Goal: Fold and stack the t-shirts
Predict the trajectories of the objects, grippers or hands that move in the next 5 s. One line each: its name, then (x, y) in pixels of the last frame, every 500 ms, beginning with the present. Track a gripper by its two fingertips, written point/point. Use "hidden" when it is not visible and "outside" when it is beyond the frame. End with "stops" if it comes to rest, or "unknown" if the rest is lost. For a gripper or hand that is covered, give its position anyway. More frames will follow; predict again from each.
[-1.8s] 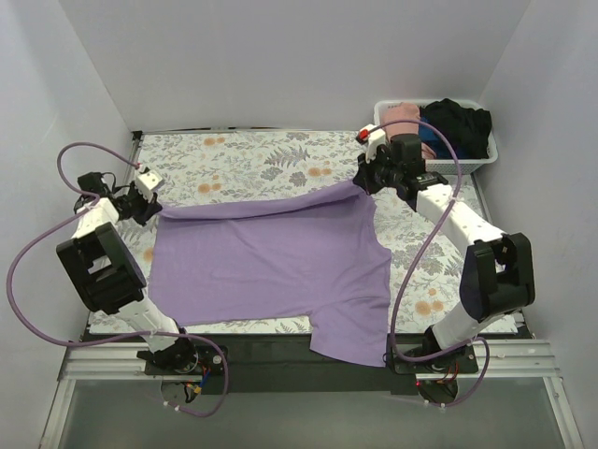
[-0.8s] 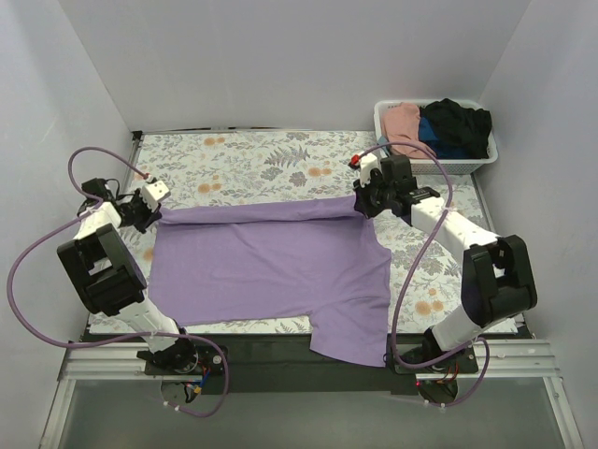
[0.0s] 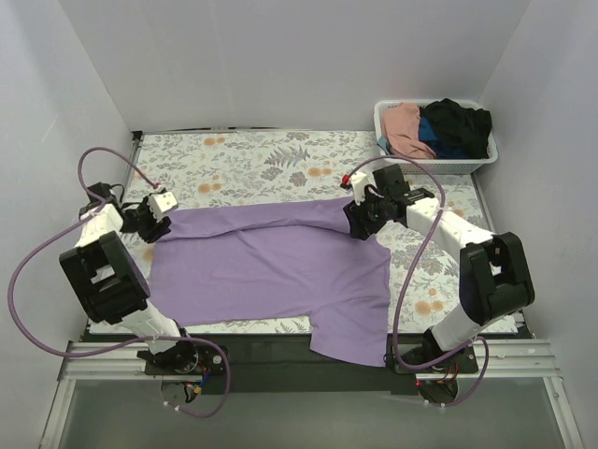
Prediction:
robot's left gripper: (166, 217)/(172, 230) (269, 191)/(274, 201) (302, 203)/(309, 206) (312, 206)/(318, 210) (316, 209)/(320, 211) (316, 213)/(317, 214) (313, 198)/(319, 202) (312, 206)/(318, 209) (317, 207)/(319, 208) (316, 212)/(317, 213) (306, 234)/(307, 236)
robot's right gripper: (351, 234)/(362, 224) (356, 218)/(366, 214) (355, 223)/(364, 220) (362, 228)/(371, 226) (363, 228)/(367, 227) (364, 228)/(364, 228) (365, 228)/(365, 228) (365, 229)/(365, 229) (365, 229)/(365, 229) (363, 234)/(363, 234) (363, 241)/(363, 241)

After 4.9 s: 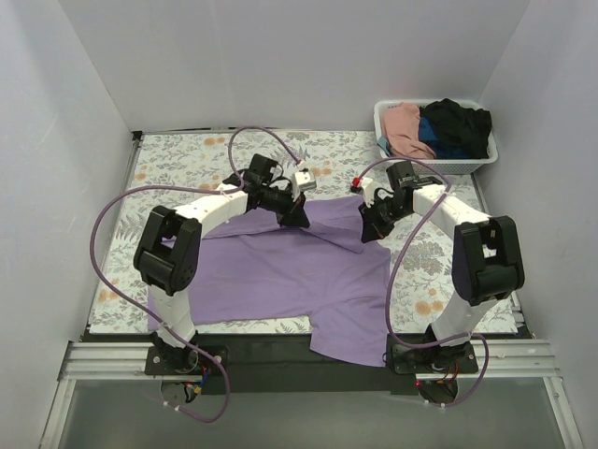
purple t-shirt: (279, 268) (278, 268) (278, 268) (278, 268) (278, 268) (278, 268) (277, 263) (275, 239) stops
robot's left gripper: (310, 225)/(311, 226) (295, 251)/(295, 253) (261, 219)/(264, 224) (179, 217)/(184, 217) (166, 234)/(170, 233) (167, 206)/(171, 205) (166, 224)/(169, 223) (166, 197)/(171, 196) (150, 162)/(174, 163) (172, 214)/(194, 227) (182, 249)/(200, 260)
robot's right gripper: (363, 240)/(363, 240) (355, 257)/(356, 254) (349, 233)/(354, 222) (351, 223)/(360, 214) (359, 228)/(369, 219) (354, 207)/(363, 198) (361, 219)/(369, 212) (351, 190)/(363, 181) (348, 165)/(366, 142) (359, 257)/(360, 229) (367, 293)/(363, 273)

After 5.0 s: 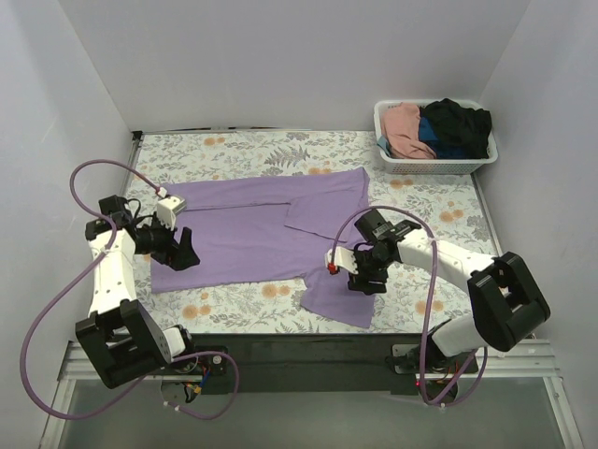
purple t-shirt: (275, 239) (275, 238) (275, 238) (275, 238) (275, 239) (276, 236) (275, 226) (274, 222) stops
robot's left gripper: (182, 249)/(200, 260) (170, 261)/(184, 271) (162, 271)/(167, 283) (160, 282)/(163, 292) (163, 286)/(164, 288) (159, 269)/(160, 271) (157, 246)/(158, 248) (160, 233)/(161, 235) (160, 226)/(161, 228) stops
robot's right gripper: (367, 293)/(363, 273) (364, 284)/(364, 284) (363, 284)/(363, 284) (363, 284)/(363, 284) (365, 284)/(365, 284) (367, 263)/(367, 263) (363, 242)/(363, 242) (362, 230)/(362, 230) (361, 218)/(361, 218) (361, 214)/(361, 214) (360, 212)/(360, 212)

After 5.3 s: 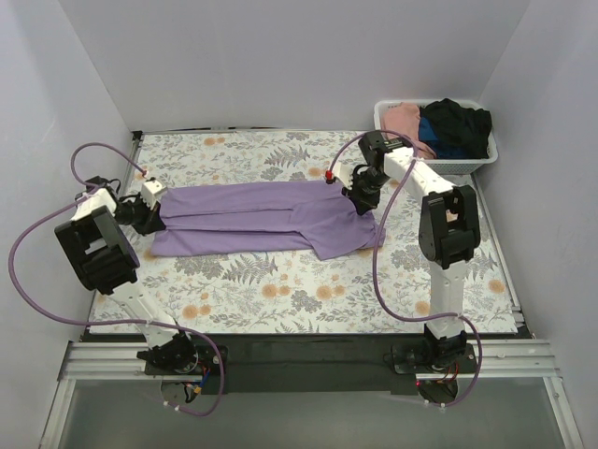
robot's left gripper: (165, 226)/(166, 227) (166, 225)/(167, 226) (166, 226)/(167, 227) (163, 224)/(168, 228) (147, 233)/(163, 232) (148, 237)/(163, 234) (155, 234)/(166, 232) (158, 235)/(162, 234) (160, 238)/(161, 238) (149, 238)/(151, 238) (153, 246)/(155, 246)
robot's right gripper: (360, 213)/(360, 213) (360, 213)/(360, 213) (360, 208)/(360, 208) (358, 210)/(359, 203) (376, 220)/(383, 212) (369, 233)/(377, 226) (370, 237)/(375, 233) (371, 237)/(374, 234) (373, 237)/(373, 237) stops

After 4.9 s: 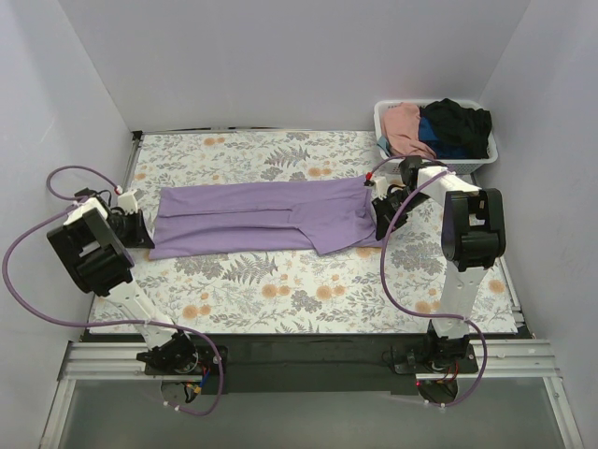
purple t-shirt: (269, 217) (270, 219) (272, 222) (274, 228) stops
robot's left gripper: (153, 246)/(154, 246) (177, 199)/(190, 206) (249, 232)/(255, 240) (240, 251)/(247, 261) (299, 253)/(300, 270) (326, 267)/(324, 283) (335, 269)/(334, 275) (339, 259)/(338, 262) (332, 212)/(332, 215) (328, 205)/(329, 209) (308, 198)/(315, 202)
robot's right gripper: (377, 238)/(377, 238) (377, 241)/(377, 241) (382, 254)/(382, 254) (384, 265)/(388, 262) (382, 249)/(386, 247) (380, 255)/(384, 254) (382, 253)/(386, 252) (382, 252)/(390, 249) (377, 219)/(389, 207) (366, 237)/(373, 225) (339, 248)/(343, 229)

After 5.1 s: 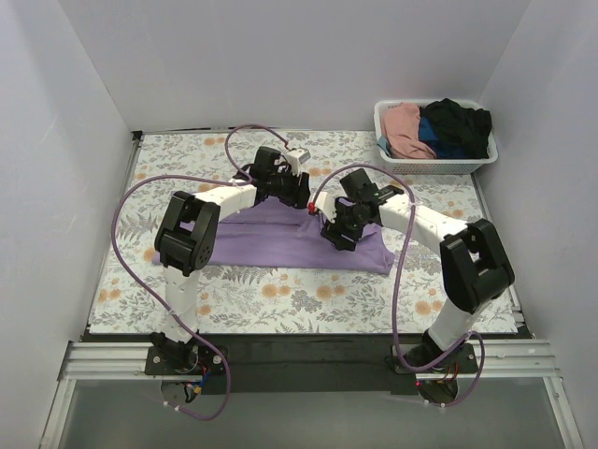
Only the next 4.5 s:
robot's right gripper: (338, 248)/(342, 229) (338, 244)/(341, 235) (347, 211)/(347, 211) (334, 238)/(337, 230) (335, 246)/(338, 239) (337, 245)/(337, 244) (343, 217)/(343, 217) (353, 204)/(353, 204) (363, 201)/(363, 201) (363, 197)/(363, 197)

